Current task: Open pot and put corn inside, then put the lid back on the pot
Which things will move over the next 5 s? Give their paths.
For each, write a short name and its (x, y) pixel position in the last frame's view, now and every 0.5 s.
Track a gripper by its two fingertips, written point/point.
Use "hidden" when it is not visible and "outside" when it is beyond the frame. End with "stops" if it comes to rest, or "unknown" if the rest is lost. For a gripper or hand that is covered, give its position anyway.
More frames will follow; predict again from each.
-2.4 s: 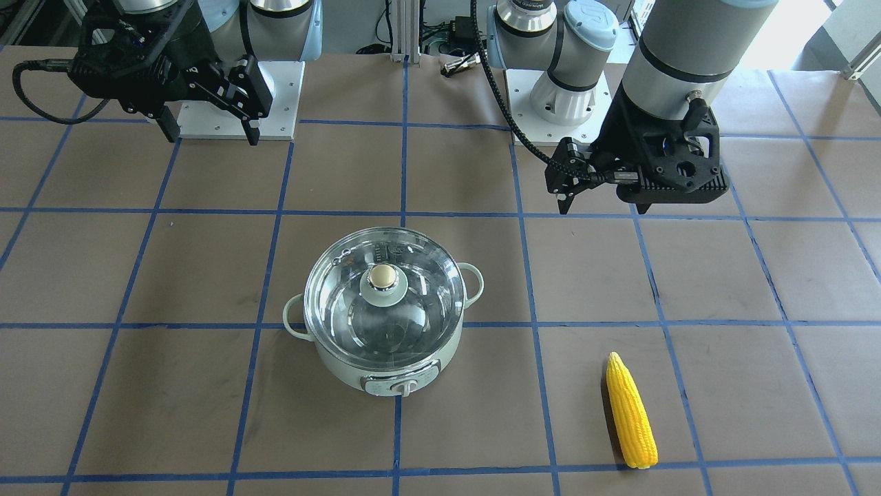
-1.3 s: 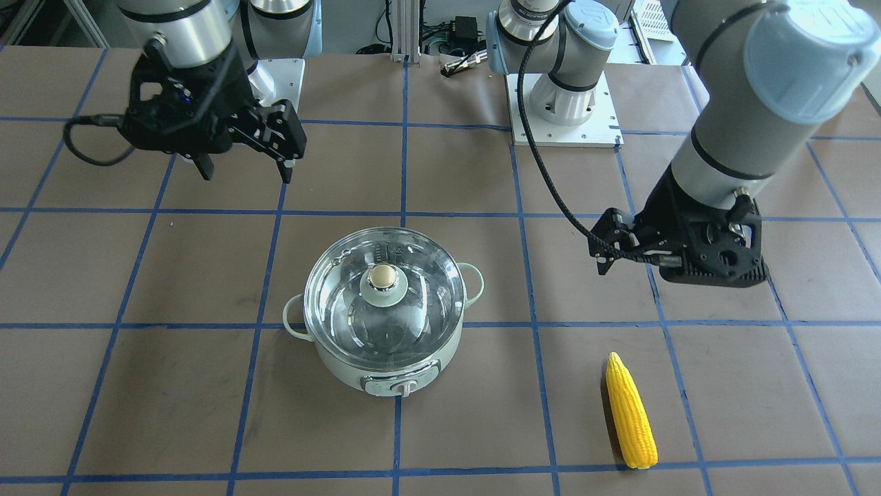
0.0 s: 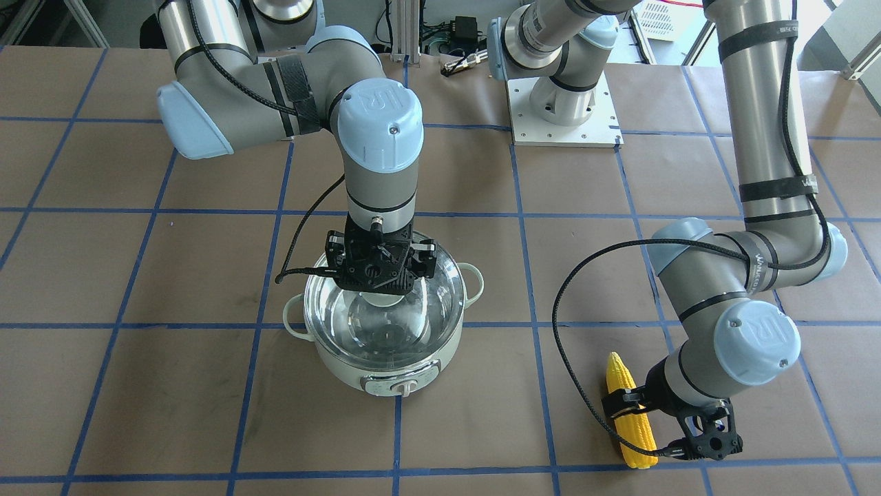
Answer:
glass pot lid with knob: (384, 292) (375, 290) (365, 287) (330, 269) (240, 219) (183, 186) (179, 179) (175, 173) (173, 171) (173, 171) (227, 208)
yellow corn cob: (630, 412) (638, 409) (646, 407) (619, 391) (522, 349) (450, 322) (416, 317) (383, 313) (374, 314) stops
robot's left gripper: (663, 408)/(612, 416) (651, 409)/(604, 418) (642, 413)/(618, 417) (642, 393)/(616, 398) (539, 344)/(516, 345) (437, 304)/(414, 304) (398, 290)/(376, 289) (385, 298)/(365, 296) (381, 300)/(360, 298) (402, 279)/(347, 274) (421, 235)/(358, 228)
robot's right gripper: (408, 290)/(351, 284) (394, 296)/(361, 292) (392, 294)/(359, 290) (345, 257)/(309, 254) (246, 184)/(205, 180) (177, 165)/(134, 162) (178, 156)/(136, 154) (179, 155)/(137, 153) (180, 155)/(138, 152) (180, 155)/(138, 152) (188, 158)/(146, 156)

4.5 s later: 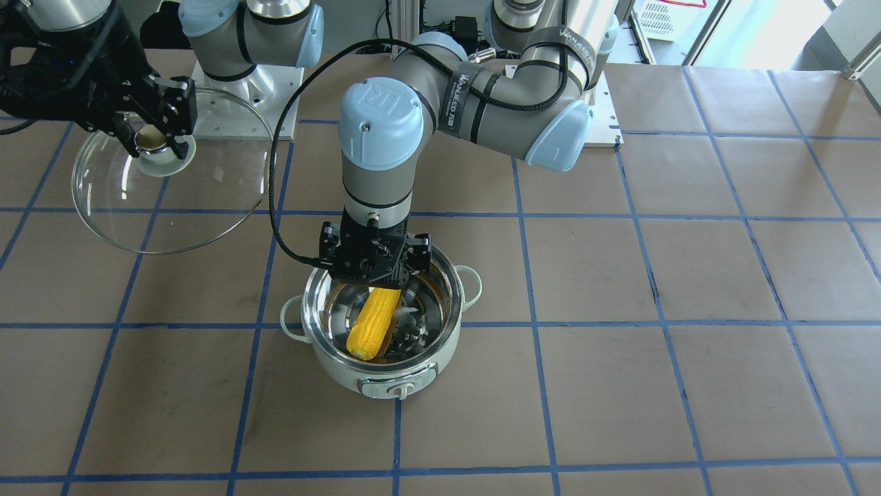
glass pot lid with knob: (172, 171) (226, 207) (281, 243) (354, 279) (382, 294) stops
robot's left gripper: (401, 280)/(347, 274) (420, 235)/(358, 229) (501, 250)/(435, 244) (580, 255)/(511, 254) (626, 256)/(557, 260) (622, 257)/(554, 258) stops
robot's right gripper: (180, 155)/(138, 152) (187, 158)/(146, 155) (291, 232)/(252, 229) (382, 285)/(347, 282) (398, 290)/(364, 288) stops

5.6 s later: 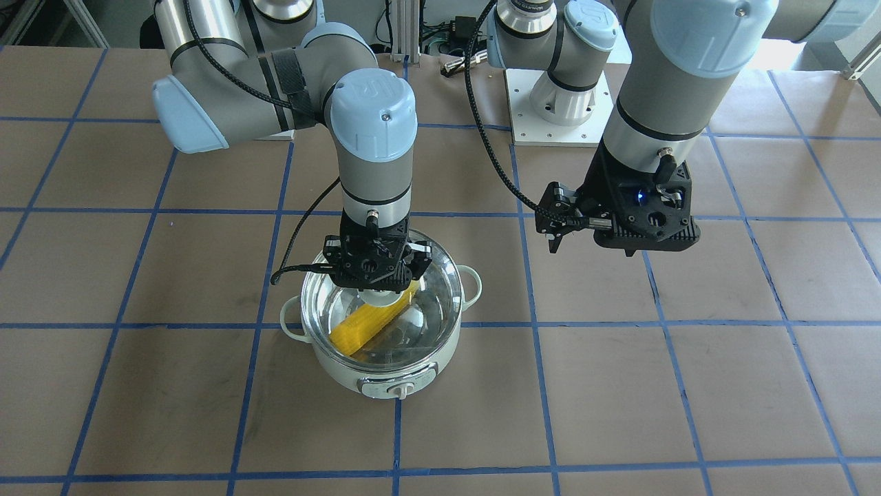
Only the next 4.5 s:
robot's left gripper: (622, 252)/(554, 250) (622, 251)/(554, 249) (623, 251)/(554, 248) (622, 251)/(553, 248) (622, 251)/(553, 248) (620, 249)/(552, 246) (620, 219)/(552, 216) stops
robot's right gripper: (393, 295)/(361, 292) (393, 299)/(361, 297) (396, 299)/(355, 296) (386, 248)/(319, 243) (307, 156)/(233, 150) (270, 147)/(194, 146) stops

